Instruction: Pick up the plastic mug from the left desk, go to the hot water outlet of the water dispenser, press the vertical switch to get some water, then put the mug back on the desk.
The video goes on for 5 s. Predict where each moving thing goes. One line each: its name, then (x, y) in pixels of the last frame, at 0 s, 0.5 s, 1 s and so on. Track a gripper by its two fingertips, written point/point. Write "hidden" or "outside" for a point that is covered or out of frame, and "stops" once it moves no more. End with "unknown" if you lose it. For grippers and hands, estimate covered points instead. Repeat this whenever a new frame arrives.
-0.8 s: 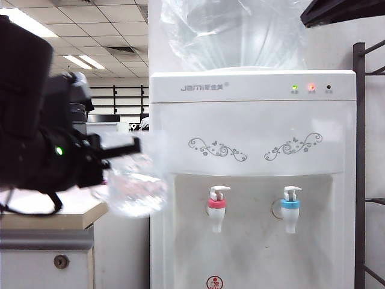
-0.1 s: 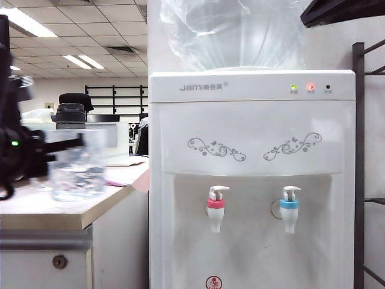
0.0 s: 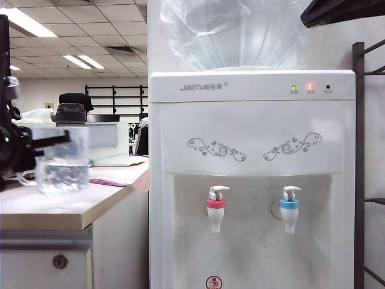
clear plastic mug: (60, 160) (63, 167) (66, 172) stops
robot's left gripper: (14, 159)/(18, 158) (23, 176)/(26, 175) (23, 175)/(27, 174) (23, 174)/(27, 173) (14, 175)/(35, 172) (11, 175)/(34, 172) (7, 180)/(31, 178) (6, 177)/(30, 175) outside/(13, 132) outside/(3, 69) outside
robot's right gripper: (305, 18)/(306, 19) (305, 18)/(306, 19) (305, 18)/(306, 19) (305, 18)/(306, 19) (305, 18)/(306, 19) (305, 18)/(306, 19) (305, 18)/(306, 19) (305, 18)/(306, 19) (305, 18)/(306, 19) (305, 18)/(306, 19) (312, 8)/(312, 9)

